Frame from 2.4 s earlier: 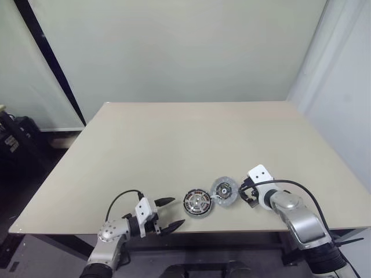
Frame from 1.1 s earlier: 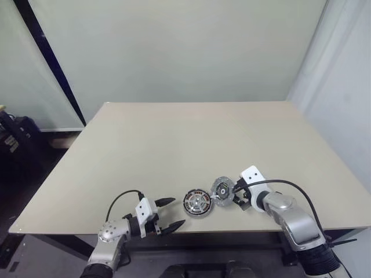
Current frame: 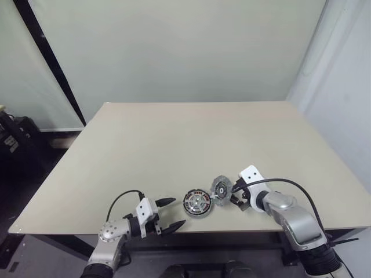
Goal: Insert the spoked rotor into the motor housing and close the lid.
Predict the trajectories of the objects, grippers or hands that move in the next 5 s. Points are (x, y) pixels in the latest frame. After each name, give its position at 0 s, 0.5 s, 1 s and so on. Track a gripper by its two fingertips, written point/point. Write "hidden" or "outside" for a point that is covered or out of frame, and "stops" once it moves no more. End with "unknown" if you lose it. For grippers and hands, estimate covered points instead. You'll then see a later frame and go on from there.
round gray motor lid: (222, 191) (222, 191) (215, 191) (202, 197) (198, 204) stops
left gripper: (176, 199)/(186, 221) (177, 199)/(186, 221) (177, 199)/(187, 221) (176, 200)/(186, 221) (175, 201)/(186, 222) (174, 202)/(185, 223) (174, 202)/(184, 223) (174, 200)/(184, 221) (177, 197)/(187, 215) (181, 195)/(189, 209) (186, 197)/(190, 203)
right gripper: (225, 195)/(228, 189) (225, 195)/(228, 189) (219, 193)/(221, 189) (203, 193)/(207, 191) (195, 200)/(201, 194) (194, 208)/(199, 192) stops

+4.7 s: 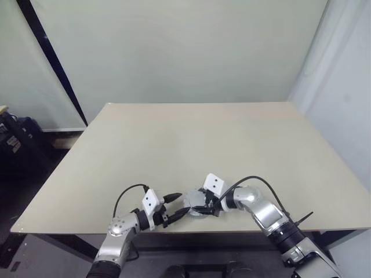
round silver motor housing: (198, 204) (200, 205) (201, 206) (201, 206) (200, 206) (200, 206) (199, 206) (196, 201) (192, 196) (188, 197) (187, 198)
round gray motor lid: (197, 202) (200, 203) (201, 204) (201, 204) (200, 204) (200, 204) (199, 203) (195, 198) (191, 192) (188, 195) (187, 196)
left gripper: (182, 194)/(190, 207) (189, 199)/(190, 202) (190, 200)/(191, 201) (191, 200)/(191, 202) (190, 201)/(190, 202) (188, 201)/(189, 203) (187, 201)/(188, 203) (182, 197)/(184, 201) (179, 194)/(181, 198) (180, 195)/(179, 200) (185, 193)/(182, 203)
right gripper: (192, 208)/(198, 190) (193, 208)/(200, 190) (190, 200)/(200, 183) (209, 195)/(212, 192) (212, 196)/(214, 197) (210, 198)/(212, 199) (208, 200)/(210, 202) (205, 198)/(207, 200) (202, 194)/(204, 198) (199, 194)/(202, 198) (198, 194)/(201, 199)

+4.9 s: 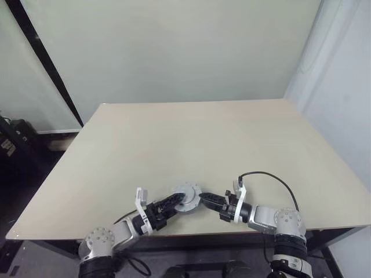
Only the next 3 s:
round silver motor housing: (187, 198) (188, 196) (188, 193) (147, 175) (138, 177) (132, 179) (133, 180)
round gray motor lid: (187, 196) (188, 194) (188, 191) (147, 174) (137, 175) (132, 178) (132, 179)
left gripper: (185, 194)/(181, 204) (186, 190)/(182, 201) (186, 187)/(182, 198) (149, 171)/(146, 179) (141, 173)/(137, 178) (136, 174)/(122, 178) (147, 165)/(123, 164)
right gripper: (198, 195)/(201, 199) (199, 193)/(201, 198) (198, 188)/(202, 193) (201, 190)/(214, 180) (201, 193)/(216, 176) (203, 195)/(217, 178) (206, 192)/(220, 177)

